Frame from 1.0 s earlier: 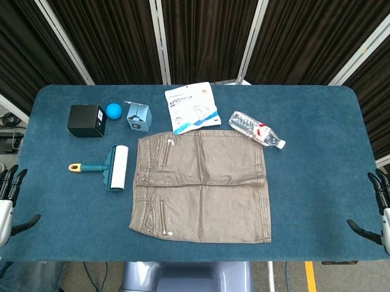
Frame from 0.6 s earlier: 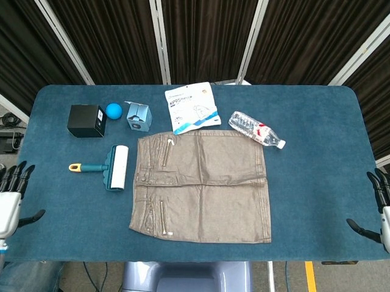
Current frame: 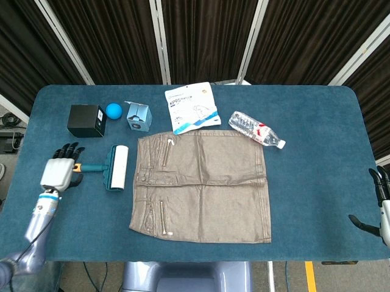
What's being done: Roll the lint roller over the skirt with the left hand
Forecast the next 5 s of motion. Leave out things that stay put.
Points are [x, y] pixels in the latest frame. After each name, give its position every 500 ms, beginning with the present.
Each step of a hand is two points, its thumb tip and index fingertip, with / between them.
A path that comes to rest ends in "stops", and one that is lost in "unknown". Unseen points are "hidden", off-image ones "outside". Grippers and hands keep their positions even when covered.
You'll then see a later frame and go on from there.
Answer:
teal lint roller: [108, 167] [108, 167] [108, 167] [108, 167] [107, 168] [122, 165] [140, 170] [159, 179] [176, 185] [171, 183] [153, 176]
left robot hand: [82, 175]/[84, 148] [94, 174]/[97, 152] [100, 172]/[104, 158] [100, 171]/[103, 160] [100, 170]/[102, 161] [113, 168]/[116, 157] [132, 172]/[138, 159] [155, 179]/[161, 167] [172, 180]/[180, 174] [160, 166]/[175, 173] [139, 154]/[157, 165]
right robot hand: [349, 215]/[369, 169] [351, 215]/[372, 169] [352, 214]/[372, 168] [351, 214]/[371, 168] [351, 214]/[371, 169] [352, 213]/[373, 167] [356, 211]/[379, 166] [362, 209]/[386, 165] [366, 208]/[389, 165] stops

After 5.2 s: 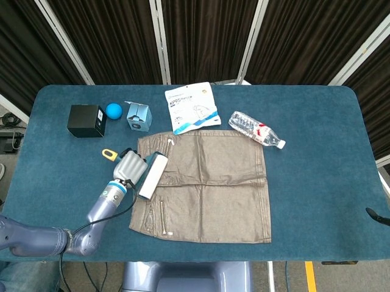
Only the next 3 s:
teal lint roller: [142, 171] [169, 182] [196, 199] [187, 193] [150, 175] [122, 169] [108, 169]
left robot hand: [129, 149]/[146, 160] [157, 161]/[174, 173] [186, 176]/[203, 187] [177, 171]/[194, 182] [138, 154]/[155, 166] [107, 149]/[125, 158] [89, 147]/[104, 149]

